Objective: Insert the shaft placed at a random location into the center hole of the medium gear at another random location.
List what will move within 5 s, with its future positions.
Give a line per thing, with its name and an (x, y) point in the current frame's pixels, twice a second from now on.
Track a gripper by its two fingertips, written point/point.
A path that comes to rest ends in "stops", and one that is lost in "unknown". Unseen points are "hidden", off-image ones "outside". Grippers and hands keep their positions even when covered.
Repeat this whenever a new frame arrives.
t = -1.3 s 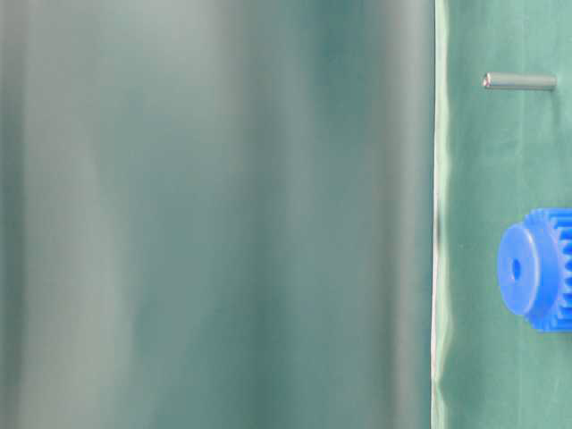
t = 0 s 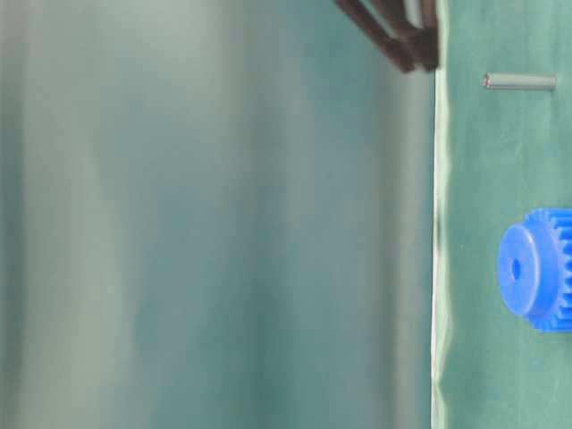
silver metal shaft: (520, 81) (520, 81) (520, 81) (511, 83) (454, 81) (430, 103) (438, 150) (451, 203) (464, 255) (457, 268) (452, 269)
black robot gripper: (431, 69)/(408, 71) (453, 77)/(436, 77) (476, 85)/(464, 84) (484, 92)/(477, 90) (426, 89)/(422, 86) (403, 109)/(399, 107) (410, 158)/(406, 155) (422, 212)/(418, 209) (435, 267)/(431, 263) (427, 279)/(423, 275) (421, 280)/(417, 277)

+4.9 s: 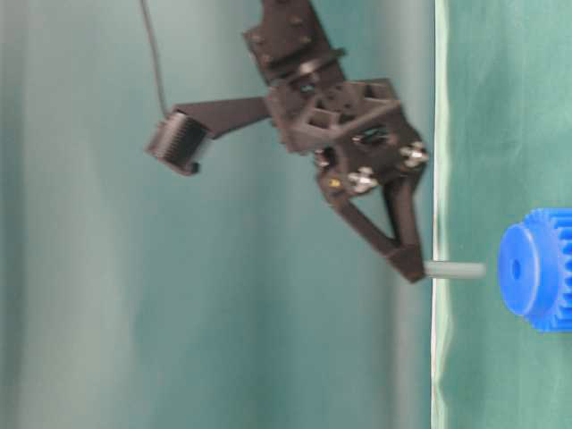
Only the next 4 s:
silver metal shaft: (448, 269) (470, 269) (492, 269) (516, 269) (531, 268) (537, 268) stops
black robot gripper: (416, 280)/(413, 276) (439, 282)/(435, 278) (462, 283)/(459, 280) (487, 283)/(483, 279) (504, 282)/(496, 276) (514, 282)/(495, 272) (463, 291)/(446, 278) (420, 275)/(404, 264) (379, 193)/(364, 187)

